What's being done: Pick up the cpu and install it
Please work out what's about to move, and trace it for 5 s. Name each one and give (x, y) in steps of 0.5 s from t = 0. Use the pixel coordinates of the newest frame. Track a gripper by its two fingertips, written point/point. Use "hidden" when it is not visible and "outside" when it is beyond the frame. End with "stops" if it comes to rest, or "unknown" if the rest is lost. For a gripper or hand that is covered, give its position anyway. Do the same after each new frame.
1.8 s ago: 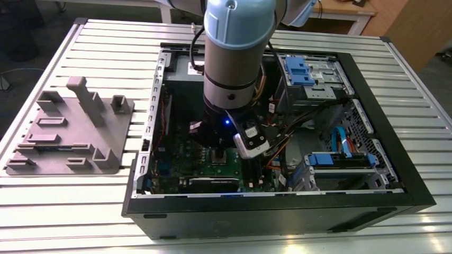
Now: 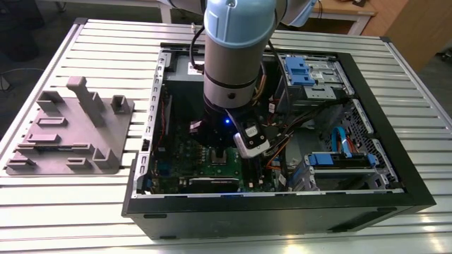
gripper: (223, 156)/(223, 156) (223, 156)/(223, 156) (223, 156)/(223, 156) (223, 151)/(223, 151) (224, 146)/(224, 146) stops

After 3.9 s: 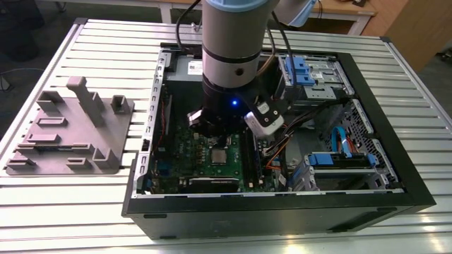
gripper: (225, 146)/(224, 146) (225, 146)/(225, 146) (225, 146)/(225, 146) (225, 146)/(225, 146) (225, 146)/(225, 146) (225, 146)/(225, 147) (226, 147)/(225, 147) (225, 143)/(225, 143) (225, 140)/(225, 140) (224, 140)/(224, 140) (225, 136)/(225, 137)

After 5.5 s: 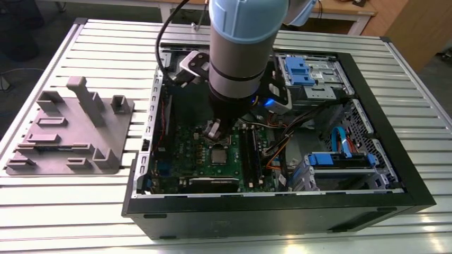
gripper: (228, 136)/(228, 136) (231, 136)/(231, 136) (232, 135)/(232, 135) (234, 134)/(234, 134) (236, 130)/(236, 130) (238, 128)/(238, 128) (238, 126)/(238, 126) (239, 124)/(239, 124) stops

